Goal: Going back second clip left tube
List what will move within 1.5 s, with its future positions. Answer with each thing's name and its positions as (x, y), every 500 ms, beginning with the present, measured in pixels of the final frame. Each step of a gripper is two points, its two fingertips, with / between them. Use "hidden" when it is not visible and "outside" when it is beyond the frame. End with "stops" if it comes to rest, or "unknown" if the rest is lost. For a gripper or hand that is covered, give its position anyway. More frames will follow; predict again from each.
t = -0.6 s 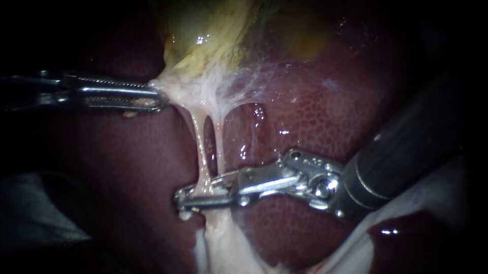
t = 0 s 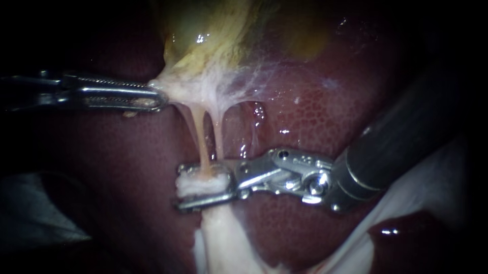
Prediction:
right gripper: (179, 168)/(174, 205) (209, 154)/(188, 194) (259, 139)/(257, 184) (290, 135)/(289, 181)

